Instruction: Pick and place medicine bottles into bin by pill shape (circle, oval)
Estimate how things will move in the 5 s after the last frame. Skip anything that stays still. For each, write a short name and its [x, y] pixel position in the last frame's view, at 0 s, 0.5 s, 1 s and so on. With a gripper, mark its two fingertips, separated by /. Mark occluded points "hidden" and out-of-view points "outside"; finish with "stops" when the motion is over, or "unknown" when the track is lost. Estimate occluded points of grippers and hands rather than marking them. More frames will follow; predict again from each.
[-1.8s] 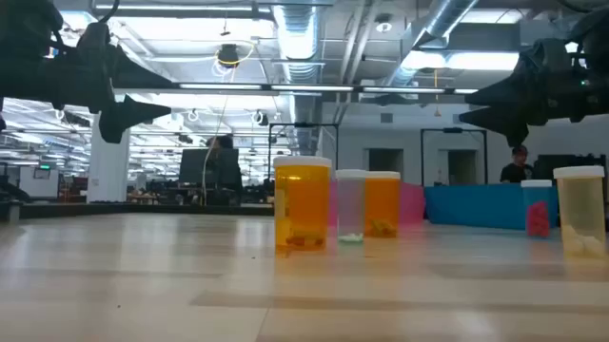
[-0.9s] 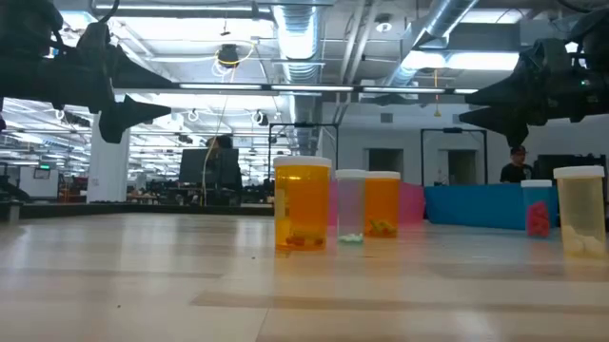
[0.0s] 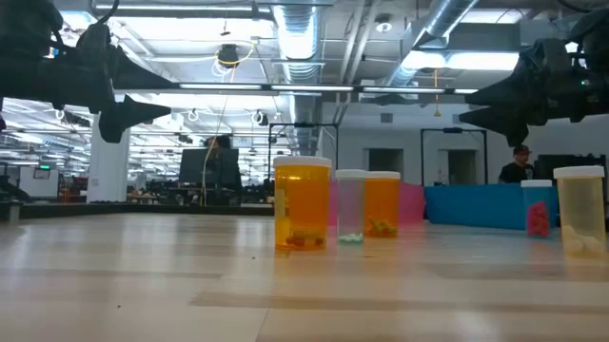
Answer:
robot's left gripper: [170, 111]/[172, 87] [169, 114]/[172, 85] [169, 114]/[172, 86] [167, 112]/[172, 84] [168, 72]/[164, 39] [171, 21]/outside [193, 16]/outside [193, 19]/outside [193, 18]/outside [194, 21]/outside [193, 25]/outside
robot's right gripper: [466, 101]/[462, 119] [466, 99]/[462, 119] [465, 101]/[462, 120] [464, 89]/[462, 115] [473, 34]/[465, 63] outside [484, 51]/[489, 61] [499, 70]/[494, 87] [533, 74]/[517, 95] [543, 122]/[515, 134] [554, 169]/[518, 172]

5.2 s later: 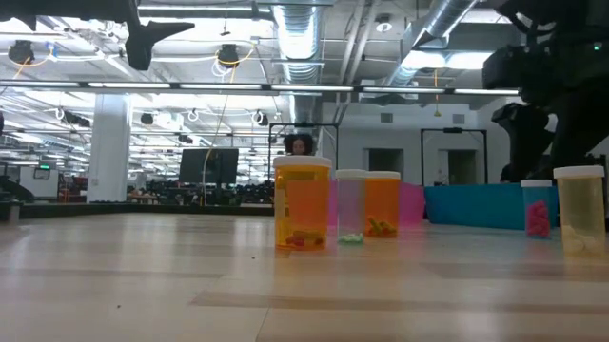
blue bottle with pink pills: [537, 209] [537, 209] [537, 209] [537, 209] [528, 201] [505, 181] [482, 161] [468, 149] hidden hidden hidden
robot's right gripper: [549, 177]/[514, 180] [551, 185]/[515, 186] [552, 210]/[513, 205] [552, 198]/[518, 196] [535, 200]/[521, 200] [505, 161]/[495, 163] [464, 125]/[464, 127] [453, 157]/[457, 158] [450, 187]/[454, 187] [445, 200]/[449, 198] [444, 199]/[448, 198]

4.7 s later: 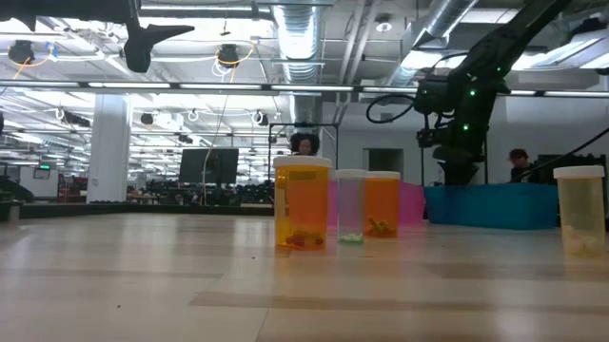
robot's right gripper: [446, 200]/[450, 198] [445, 199]/[449, 197] [446, 202]/[450, 200] [435, 196]/[444, 192] [444, 150]/[451, 150] [441, 72]/[442, 87] [425, 97]/[411, 110] [397, 124]/[374, 140] [383, 168]/[362, 171] [382, 186]/[363, 188] [383, 188]/[367, 189]

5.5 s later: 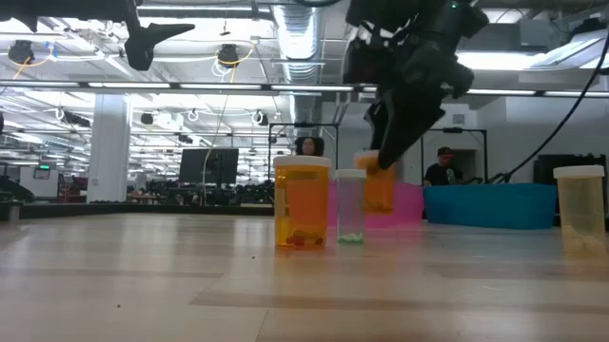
amber bottle with yellow capsules: [375, 182] [431, 127] [475, 146] [482, 176] [482, 193] hidden hidden hidden hidden hidden hidden
robot's right gripper: [379, 164]/[369, 169] [427, 104]/[428, 112] [469, 133]/[483, 134] [470, 174]/[488, 174] [465, 195]/[483, 193] [461, 197]/[481, 194] [452, 166]/[476, 166] [470, 83]/[488, 105] outside outside outside

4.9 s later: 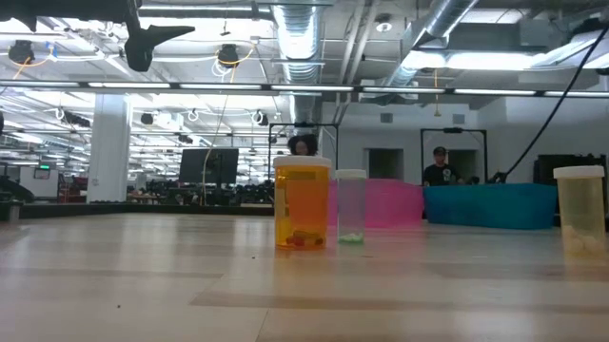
small slim amber bottle: hidden hidden hidden hidden hidden hidden [506, 102] [472, 148] [458, 187] [460, 193] hidden
robot's right gripper: outside outside outside outside outside outside [505, 90]/[511, 93] [469, 141]/[475, 140] [457, 182]/[463, 179] [457, 196]/[463, 194] [456, 200]/[464, 198]

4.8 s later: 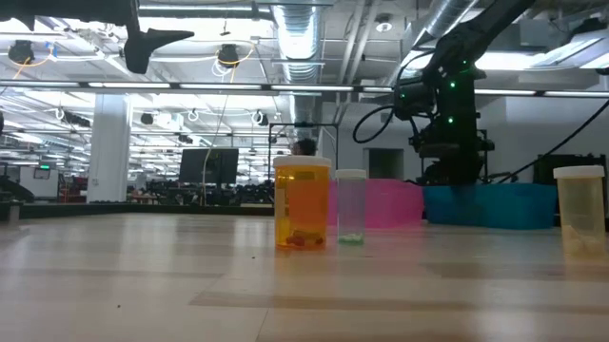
robot's right gripper: [458, 199]/[465, 197] [450, 200]/[460, 198] [450, 197]/[459, 196] [443, 182]/[452, 180] [464, 116]/[471, 119] [404, 68]/[409, 83] [331, 74]/[334, 96] [311, 73]/[288, 102] [296, 116]/[269, 136] [324, 175]/[292, 184] [311, 171]/[288, 180]

